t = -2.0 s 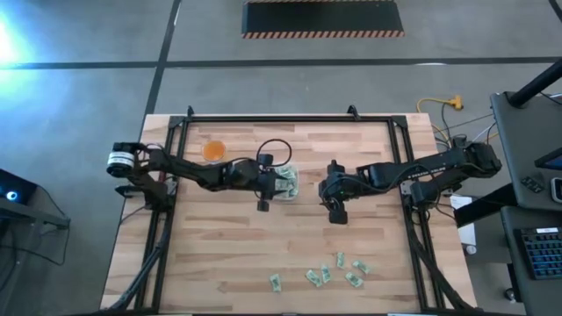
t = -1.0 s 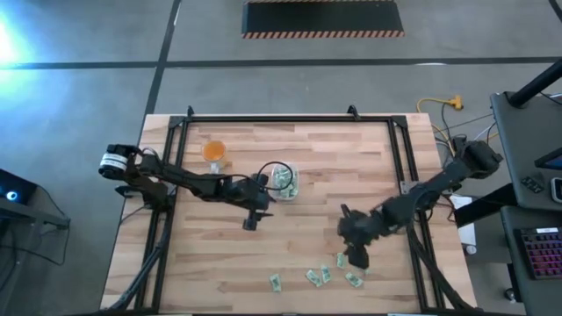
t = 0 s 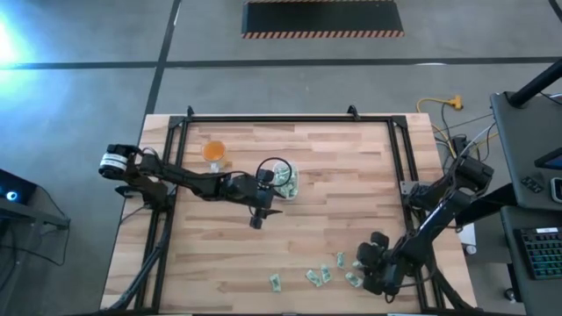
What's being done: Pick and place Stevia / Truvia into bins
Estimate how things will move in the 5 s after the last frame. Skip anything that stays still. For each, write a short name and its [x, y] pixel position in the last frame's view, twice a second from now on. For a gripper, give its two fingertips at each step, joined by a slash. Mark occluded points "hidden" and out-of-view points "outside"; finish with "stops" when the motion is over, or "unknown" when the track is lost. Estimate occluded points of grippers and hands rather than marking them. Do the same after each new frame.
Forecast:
green sweetener packet: [362, 267] [357, 260] [345, 231] [326, 212] [306, 193] [291, 178] stops
robot's left gripper: [285, 198]/[282, 210] [284, 196]/[282, 208] [283, 196]/[281, 208] [274, 199]/[273, 210] [264, 210]/[263, 220] [263, 212]/[262, 223] [264, 212]/[263, 223] [270, 235]/[266, 247] [277, 263]/[270, 274] [281, 278]/[274, 287] [279, 275]/[277, 278]
robot's right gripper: [360, 268]/[361, 261] [357, 258]/[357, 257] [338, 228]/[338, 227] [313, 199]/[313, 199] [295, 180]/[295, 179] [290, 179]/[290, 179] [288, 183]/[288, 176] [310, 186]/[310, 178] [311, 189]/[311, 182] stops

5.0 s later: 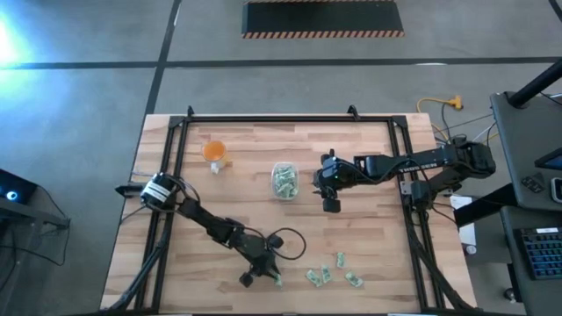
green sweetener packet: [278, 278] [280, 230] [283, 187] stops
robot's left gripper: [279, 275]/[277, 278] [283, 231]/[283, 231] [285, 179]/[285, 180] [281, 174]/[281, 174] [282, 177]/[282, 177] [287, 175]/[287, 176] [287, 168]/[287, 179] [279, 198]/[277, 211] [273, 228]/[268, 240] stops
robot's right gripper: [313, 192]/[313, 185] [316, 192]/[316, 186] [317, 193]/[317, 187] [317, 192]/[317, 187] [317, 192]/[317, 187] [317, 192]/[317, 187] [317, 192]/[317, 187] [318, 205]/[317, 200] [333, 246]/[332, 240] [339, 257]/[338, 252] [343, 259]/[342, 253]

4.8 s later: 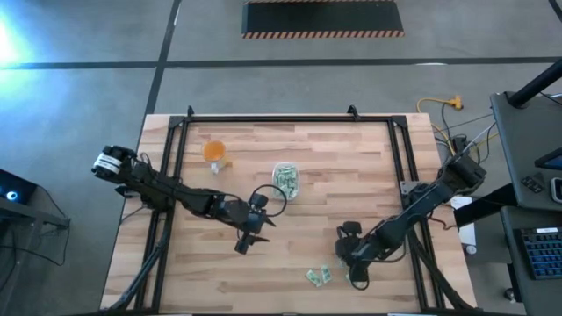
green sweetener packet: [341, 260] [338, 251] [319, 205] [297, 181] [292, 174] [288, 176] stops
robot's left gripper: [275, 226]/[270, 239] [276, 226]/[271, 238] [276, 225]/[271, 237] [273, 225]/[269, 237] [272, 222]/[269, 234] [283, 234]/[278, 246] [305, 260]/[298, 271] [313, 267]/[305, 277] [314, 269]/[307, 278] [311, 274]/[309, 276] [308, 253]/[308, 254]
robot's right gripper: [342, 258]/[341, 252] [337, 248]/[336, 246] [319, 200]/[319, 200] [296, 176]/[296, 176] [290, 179]/[290, 176] [305, 181]/[306, 172] [342, 198]/[345, 191] [349, 213]/[351, 206] stops

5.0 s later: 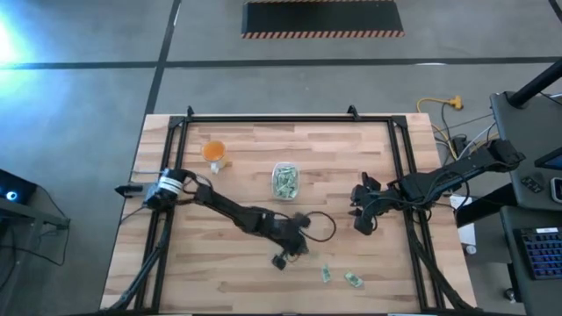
green sweetener packet: [326, 274] [326, 274] [326, 274] [326, 274] [326, 277] [327, 277] [314, 248] [296, 205] [288, 179] stops
robot's left gripper: [308, 253]/[308, 254] [287, 188]/[287, 189] [283, 183]/[284, 186] [278, 181]/[280, 191] [277, 179]/[279, 189] [276, 179]/[278, 189] [269, 179]/[272, 189] [252, 185]/[254, 196] [242, 203]/[243, 215] [234, 204]/[235, 217] [230, 206]/[230, 219]
robot's right gripper: [349, 213]/[351, 207] [349, 213]/[350, 207] [348, 213]/[349, 207] [337, 243]/[334, 235] [325, 268]/[323, 261] [326, 274]/[324, 268] [314, 255]/[314, 255] [292, 196]/[292, 196] [287, 175]/[287, 175] stops

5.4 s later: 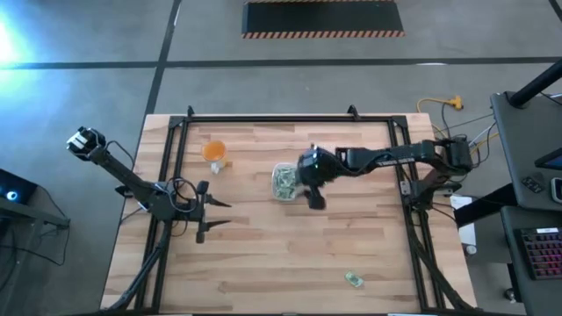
green sweetener packet: [354, 279] [354, 279] [354, 279] [354, 279] [352, 278] [326, 245] [298, 201] [287, 180] stops
robot's right gripper: [294, 194]/[293, 186] [334, 249]/[333, 242] [351, 270]/[351, 263] [351, 277]/[350, 270] [351, 274]/[350, 269] [324, 247]/[324, 246] [294, 201]/[294, 201] [284, 180]/[284, 179] [282, 177]/[282, 168] [285, 184]/[285, 179] [284, 185]/[284, 180]

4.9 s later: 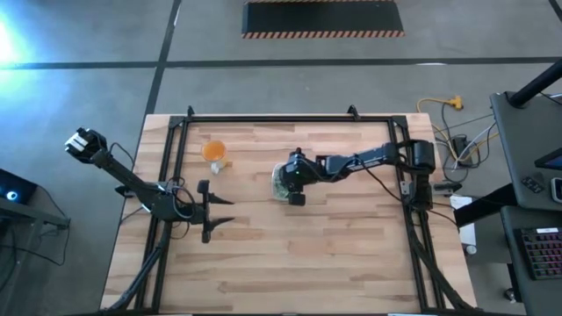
robot's left gripper: [234, 204]/[234, 217] [234, 204]/[234, 216] [226, 181]/[231, 192] [226, 168]/[231, 180] [230, 161]/[234, 172] [215, 161]/[219, 173] [220, 167]/[222, 179] stops
robot's right gripper: [283, 185]/[284, 180] [282, 185]/[282, 175] [284, 182]/[284, 171] [294, 182]/[292, 169] [314, 172]/[314, 158] [338, 166]/[338, 152] [340, 171]/[340, 158] [343, 178]/[342, 165] [347, 184]/[346, 171] [352, 187]/[350, 173] [354, 188]/[355, 174]

